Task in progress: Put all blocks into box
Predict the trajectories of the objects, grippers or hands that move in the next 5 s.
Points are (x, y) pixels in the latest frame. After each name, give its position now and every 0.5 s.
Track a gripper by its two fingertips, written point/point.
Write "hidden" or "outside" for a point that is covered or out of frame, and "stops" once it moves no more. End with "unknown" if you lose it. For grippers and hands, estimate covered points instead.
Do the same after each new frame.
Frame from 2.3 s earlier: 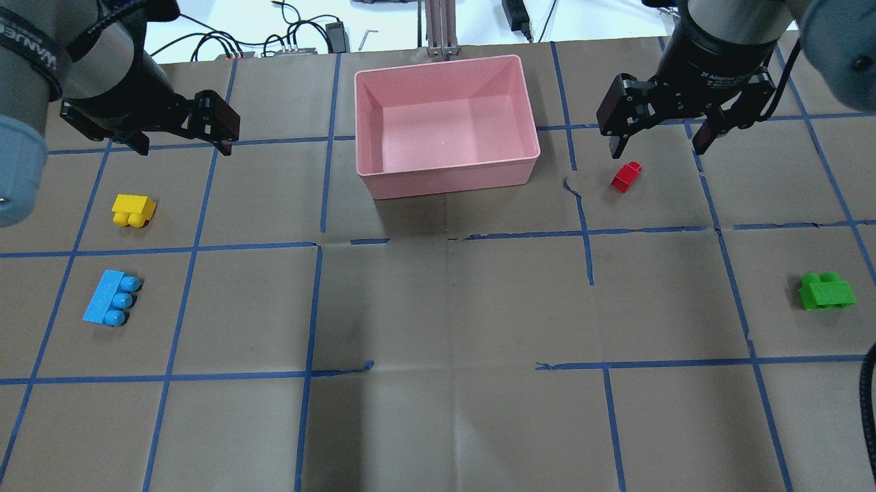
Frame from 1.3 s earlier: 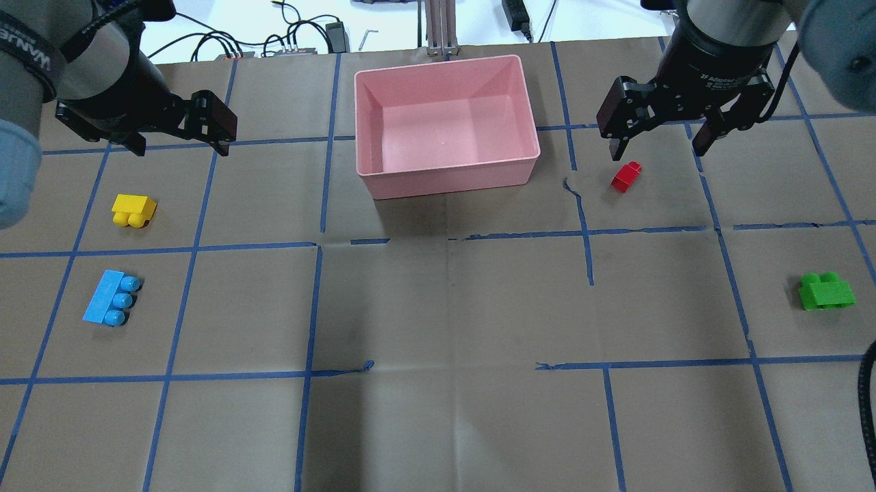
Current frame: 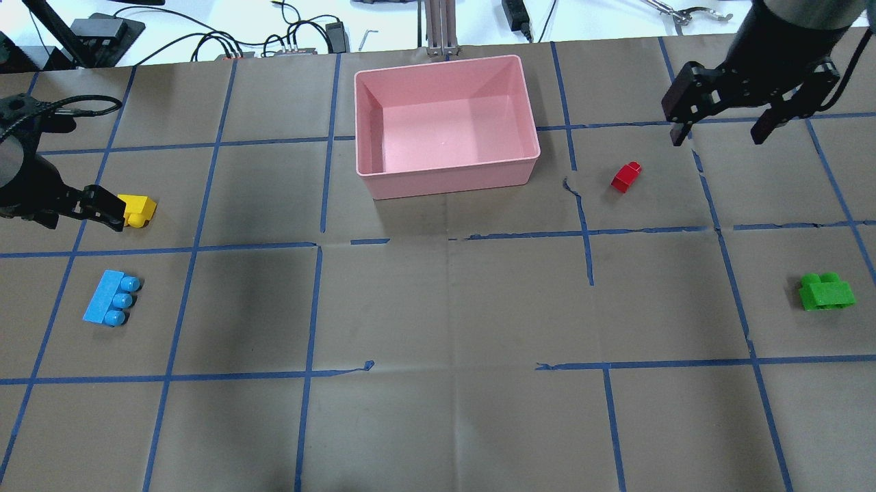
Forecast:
blue block: (112, 298) (112, 298) (112, 298) (112, 298) (112, 298) (112, 298) (112, 298) (127, 279) (142, 260) (229, 178) (335, 119)
green block: (825, 291) (825, 291) (825, 291) (825, 291) (825, 291) (825, 291) (825, 291) (825, 291) (825, 291) (840, 284) (866, 220)
robot's left gripper: (60, 222)/(121, 224) (49, 239)/(102, 239) (62, 253)/(108, 254) (78, 262)/(121, 264) (92, 274)/(133, 279) (100, 283)/(139, 288) (112, 287)/(138, 291) (108, 281)/(134, 284) (137, 244)/(167, 241) (216, 171)/(247, 159) (318, 115)/(346, 100)
robot's right gripper: (679, 142)/(753, 141) (817, 151)/outside (874, 194)/outside (850, 230)/outside (826, 251)/outside (806, 270)/(855, 265) (806, 281)/(855, 276) (803, 291)/(851, 286) (801, 299)/(841, 294) (819, 288)/(855, 284) (847, 224)/outside

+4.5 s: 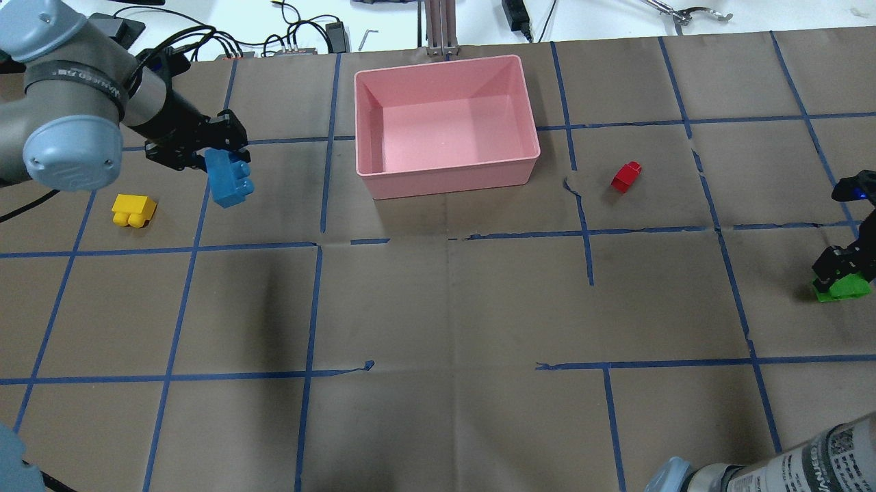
blue block: (229, 178) (335, 119) (411, 118) (415, 126) (419, 135) stops
green block: (840, 284) (866, 220) (836, 150) (737, 130) (638, 109) (557, 105) (512, 133) (467, 161) stops
robot's left gripper: (216, 171)/(247, 159) (318, 115)/(346, 100) (388, 107)/(417, 88) (382, 111)/(422, 86) (294, 122)/(340, 112) (188, 159)/(233, 163) (129, 169)/(158, 197) (100, 181)/(103, 223) (108, 186)/(96, 229) (114, 189)/(98, 230) (125, 192)/(109, 232)
robot's right gripper: (819, 288)/(855, 284) (847, 224)/outside (806, 157)/(848, 153) (718, 132)/(761, 130) (627, 110)/(668, 107) (504, 106)/(541, 105) (451, 124)/(486, 124) (451, 115)/(499, 116) (489, 85)/(541, 88) (573, 70)/(627, 72) (604, 87)/(657, 93)

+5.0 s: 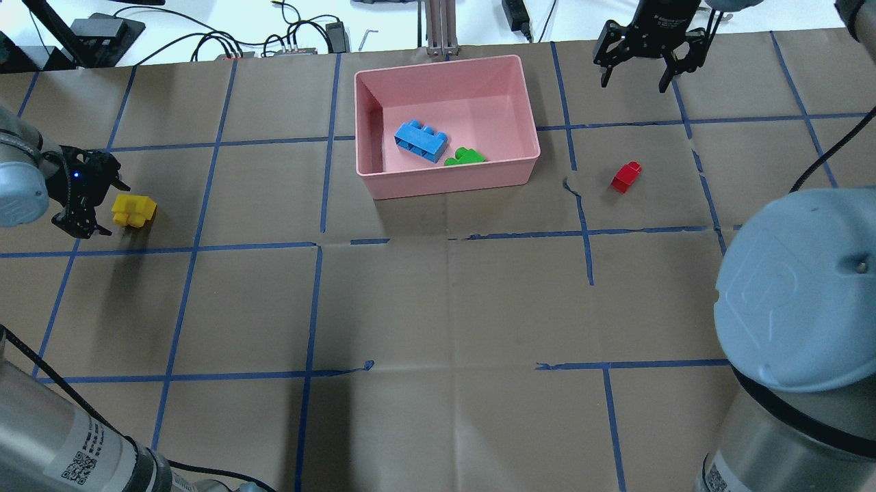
yellow block: (133, 210) (133, 210) (133, 210) (133, 210) (133, 210) (146, 199) (187, 166) (248, 131) (354, 94) (410, 89) (442, 98)
red block: (626, 176) (626, 176) (626, 176) (626, 176) (626, 176) (628, 173) (634, 163) (645, 146) (666, 116) (670, 103) (664, 98)
robot's left gripper: (125, 192)/(109, 232) (127, 191)/(112, 232) (131, 191)/(117, 231) (135, 192)/(123, 231) (139, 196)/(128, 233) (138, 198)/(130, 224) (163, 163)/(160, 191) (245, 120)/(256, 146) (355, 76)/(373, 96) (401, 74)/(427, 102) (370, 81)/(400, 111)
robot's right gripper: (604, 87)/(657, 93) (607, 116)/(657, 133) (617, 138)/(661, 160) (609, 158)/(649, 183) (608, 173)/(645, 196) (616, 182)/(634, 194) (619, 178)/(634, 187) (633, 150)/(649, 158) (654, 124)/(674, 129) (660, 111)/(681, 114) (645, 108)/(667, 109)

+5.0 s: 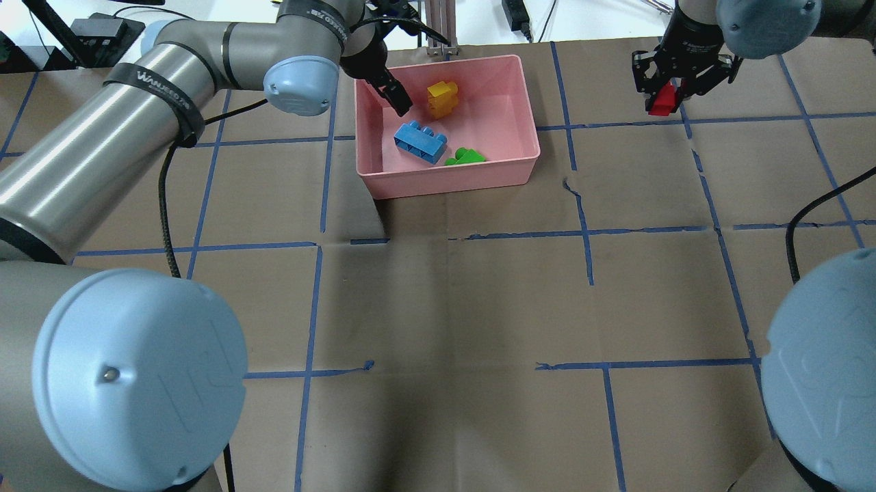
red block: (664, 98) (584, 74) (489, 85) (494, 95) (492, 105) (483, 113) stops
robot's left gripper: (370, 81)/(400, 111) (255, 117)/(292, 140) (203, 172)/(255, 179) (219, 193)/(276, 203) (226, 189)/(283, 202) (221, 191)/(279, 205) stops
robot's right gripper: (645, 108)/(667, 109) (566, 86)/(590, 86) (477, 93)/(499, 96) (460, 97)/(496, 101) (452, 112)/(500, 117) (442, 117)/(489, 124) stops

